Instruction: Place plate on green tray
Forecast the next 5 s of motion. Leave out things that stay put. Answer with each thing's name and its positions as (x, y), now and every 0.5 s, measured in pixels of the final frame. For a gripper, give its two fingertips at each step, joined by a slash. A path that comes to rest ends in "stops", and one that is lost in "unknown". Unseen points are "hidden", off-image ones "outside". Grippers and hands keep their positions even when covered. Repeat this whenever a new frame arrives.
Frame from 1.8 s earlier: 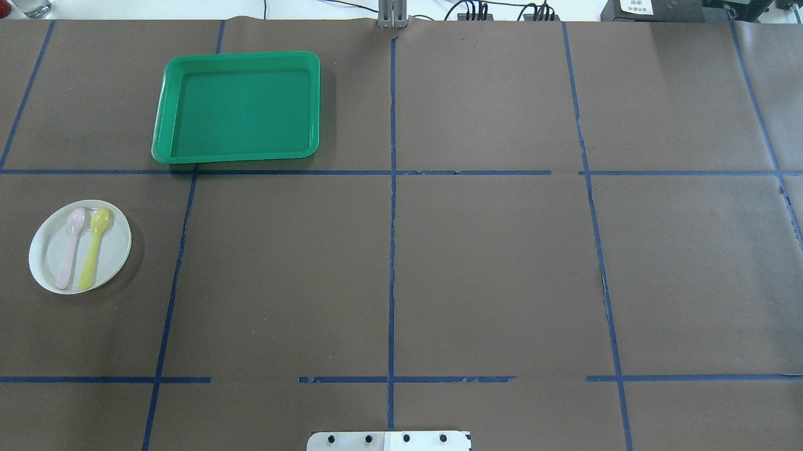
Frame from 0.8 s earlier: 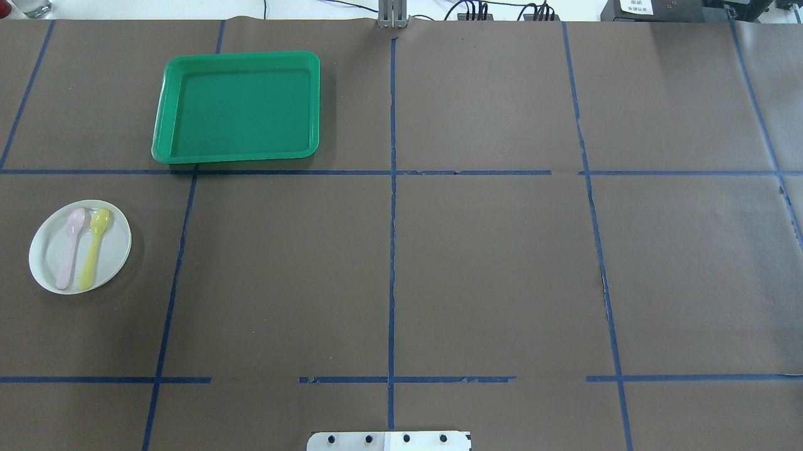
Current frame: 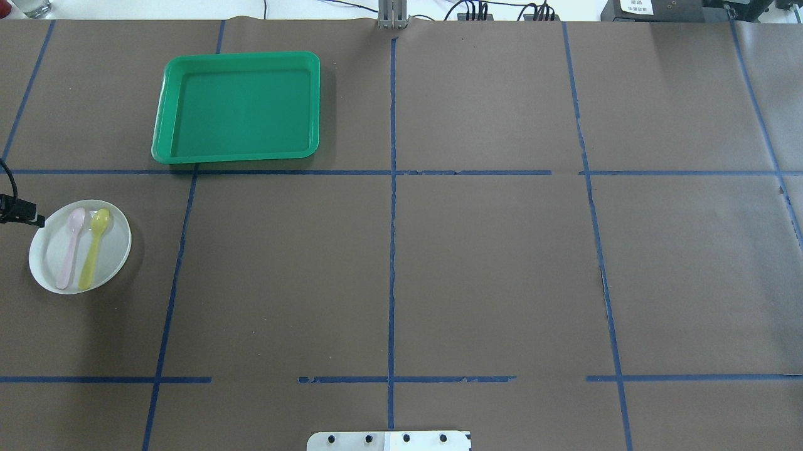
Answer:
white plate: (80, 247) (80, 247) (80, 247) (76, 247) (57, 246) (38, 246) (49, 206) (83, 153) (138, 113) (186, 100) (222, 99)
pink spoon: (72, 246) (72, 246) (72, 246) (68, 245) (52, 244) (36, 243) (48, 204) (82, 152) (135, 113) (181, 101) (216, 101)
yellow spoon: (94, 247) (94, 247) (94, 247) (90, 247) (72, 247) (54, 248) (67, 208) (101, 154) (155, 113) (199, 100) (233, 98)
robot's left gripper: outside/(40, 222) (22, 243)/(61, 239) (33, 247)/(58, 244) (34, 247)/(57, 245) (38, 250)/(39, 250) outside outside (35, 157)/(36, 157) (96, 121)/(97, 120) (137, 113)/(138, 113) (181, 117)/(182, 117)

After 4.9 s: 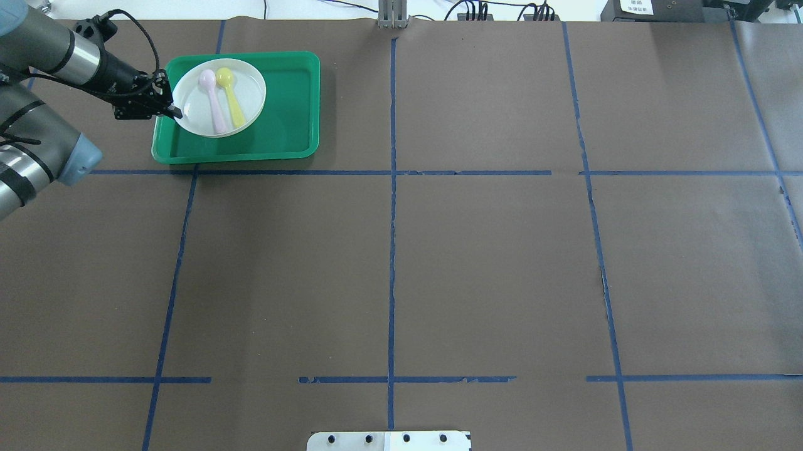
white plate: (220, 98) (231, 105) (238, 111) stops
pink spoon: (213, 99) (225, 106) (232, 113) stops
yellow spoon: (231, 96) (241, 103) (250, 110) stops
robot's left gripper: (173, 115)/(174, 114) (188, 122)/(189, 121) (185, 125)/(196, 117) (173, 128)/(203, 105) (152, 119)/(186, 100) (75, 87)/(120, 82) outside outside outside outside outside

